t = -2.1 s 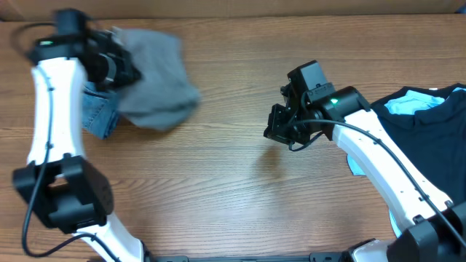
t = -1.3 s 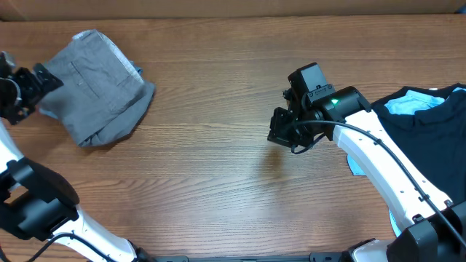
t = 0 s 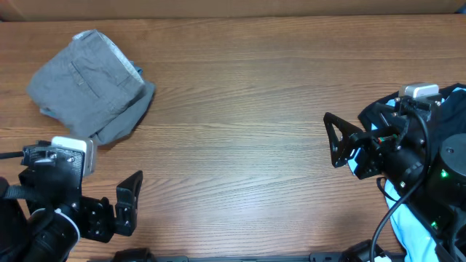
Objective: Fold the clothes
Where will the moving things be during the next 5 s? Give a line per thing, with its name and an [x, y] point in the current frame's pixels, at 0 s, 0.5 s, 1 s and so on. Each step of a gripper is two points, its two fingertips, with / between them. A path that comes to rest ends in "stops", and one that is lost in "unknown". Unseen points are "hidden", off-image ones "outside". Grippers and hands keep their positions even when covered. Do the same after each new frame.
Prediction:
robot's right gripper: [327, 116]/[374, 107] [326, 129]/[373, 120] [338, 128]/[388, 123] [356, 123]/[404, 127] [339, 150]/[379, 153] [331, 152]/[368, 154] [327, 153]/[363, 155] stops

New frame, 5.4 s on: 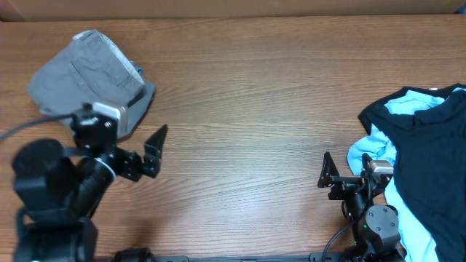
robot's left gripper: [119, 111]/[165, 128] [119, 145]/[168, 163] [135, 148]/[176, 161] [141, 150]/[178, 161] stops

